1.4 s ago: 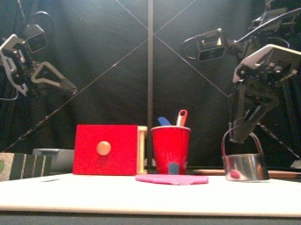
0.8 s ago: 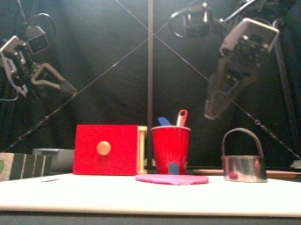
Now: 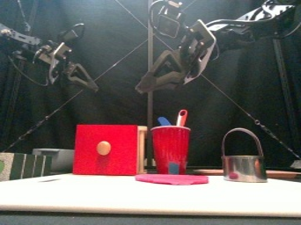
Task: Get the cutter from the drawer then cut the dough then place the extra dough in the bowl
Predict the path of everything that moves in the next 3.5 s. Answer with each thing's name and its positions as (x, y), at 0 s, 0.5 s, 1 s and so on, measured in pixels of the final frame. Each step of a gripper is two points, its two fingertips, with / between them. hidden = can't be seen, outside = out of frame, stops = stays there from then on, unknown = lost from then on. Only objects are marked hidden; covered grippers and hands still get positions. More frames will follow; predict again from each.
robot's left gripper: (94, 90)/(95, 88) (111, 105)/(112, 105) (126, 128)/(126, 127) (123, 141)/(123, 141) (122, 145)/(122, 145) (122, 147)/(122, 147) stops
robot's right gripper: (140, 85)/(140, 86) (115, 106)/(115, 107) (110, 111)/(110, 112) (93, 125)/(94, 126) (95, 138)/(95, 138) (96, 138)/(97, 138) (101, 140)/(102, 140) (105, 140)/(105, 140)

